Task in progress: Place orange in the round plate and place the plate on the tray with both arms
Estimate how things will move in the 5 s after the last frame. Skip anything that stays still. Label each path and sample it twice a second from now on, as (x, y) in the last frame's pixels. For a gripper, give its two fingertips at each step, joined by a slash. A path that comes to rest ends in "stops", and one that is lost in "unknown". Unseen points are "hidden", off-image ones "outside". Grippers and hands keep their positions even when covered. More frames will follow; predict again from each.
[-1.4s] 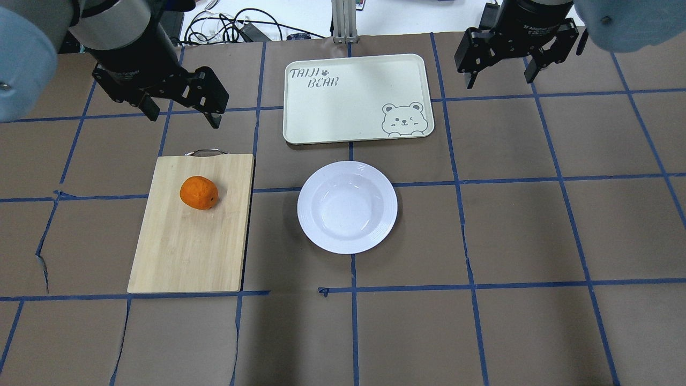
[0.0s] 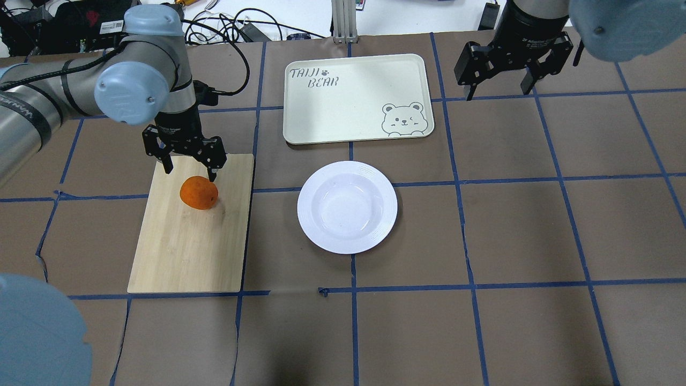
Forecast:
orange: (199, 193) (199, 193) (199, 192) (229, 183) (309, 198) (343, 213) stops
robot's left gripper: (172, 172)/(212, 179) (178, 181)/(213, 193) (186, 192)/(214, 202) (218, 187)/(246, 191) (300, 205)/(331, 201) (331, 219)/(361, 213) (317, 195)/(356, 187) (268, 158)/(316, 151) (219, 138)/(276, 137) (201, 134)/(258, 131) (176, 118)/(232, 115)
robot's right gripper: (469, 96)/(521, 91) (472, 98)/(525, 93) (473, 99)/(527, 94) (475, 99)/(528, 94) (476, 100)/(529, 95) (476, 96)/(529, 91) (479, 93)/(533, 89) (442, 108)/(488, 111) (406, 163)/(444, 172) (384, 196)/(418, 204) (372, 200)/(402, 209)

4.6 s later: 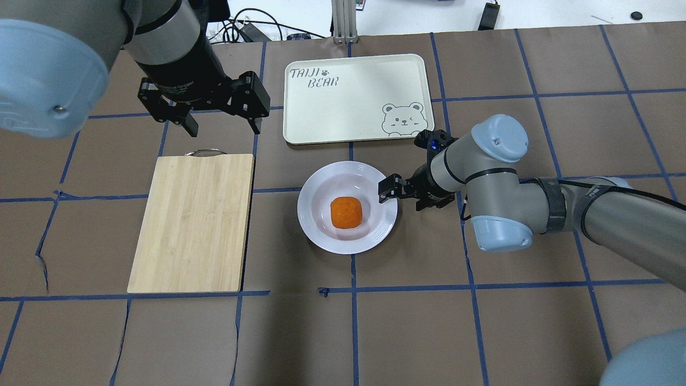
orange: (346, 212) (346, 212) (346, 212) (347, 211) (347, 186) (352, 124) (363, 64) (358, 70) (359, 83) stops
white round plate: (347, 207) (347, 207) (347, 207) (348, 206) (349, 188) (354, 135) (366, 71) (366, 72) (365, 90) (364, 92) (363, 95)
robot's left gripper: (198, 132)/(255, 128) (174, 118)/(230, 115) (171, 116)/(227, 113) (170, 114)/(226, 110) stops
robot's right gripper: (383, 198)/(416, 205) (371, 199)/(400, 209) (367, 204)/(393, 214) (371, 206)/(386, 212) (377, 198)/(380, 199) (381, 145)/(383, 146) (395, 74)/(397, 75) (391, 77)/(393, 79) (390, 102)/(392, 104) (386, 96)/(402, 108) (405, 85)/(439, 98)

